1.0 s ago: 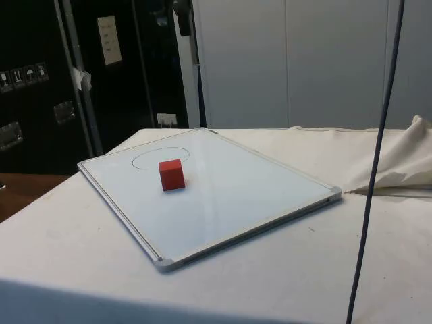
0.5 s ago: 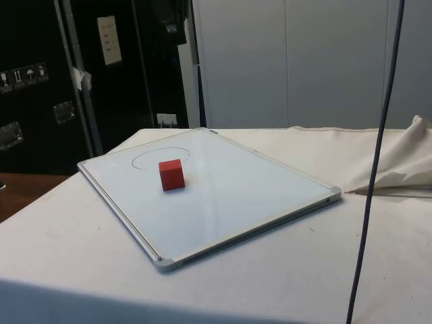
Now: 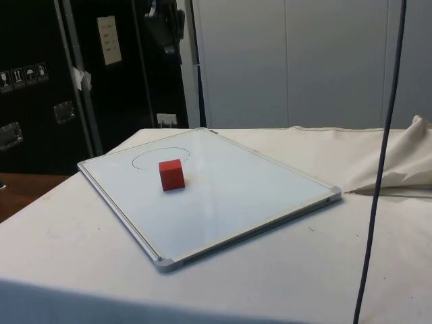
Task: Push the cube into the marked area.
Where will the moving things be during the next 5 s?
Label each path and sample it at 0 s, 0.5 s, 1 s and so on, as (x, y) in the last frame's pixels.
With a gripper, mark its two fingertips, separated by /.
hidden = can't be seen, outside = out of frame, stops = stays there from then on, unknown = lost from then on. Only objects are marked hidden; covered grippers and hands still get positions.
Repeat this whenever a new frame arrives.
red cube: (171, 175) (171, 175) (171, 175) (171, 175) (171, 175) (171, 175) (172, 173) (168, 169) (159, 165) (158, 160) (160, 155)
black robot gripper: (175, 64)/(175, 63) (172, 93)/(171, 91) (168, 121)/(168, 119) (165, 146)/(164, 144) (169, 173)/(169, 171) (170, 186)/(170, 184) (176, 185)/(175, 183) (172, 180)/(171, 178) (160, 177)/(159, 175) (156, 174)/(155, 172) (157, 169)/(157, 167)

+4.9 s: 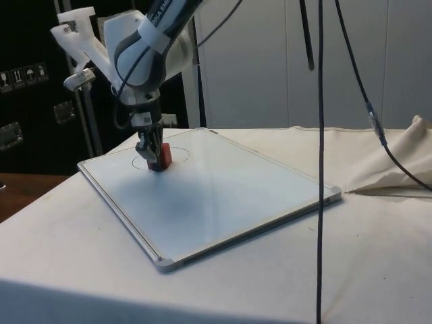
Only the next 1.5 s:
black robot gripper: (157, 171)/(156, 169) (161, 164)/(160, 162) (156, 163)/(155, 161) (147, 163)/(146, 161)

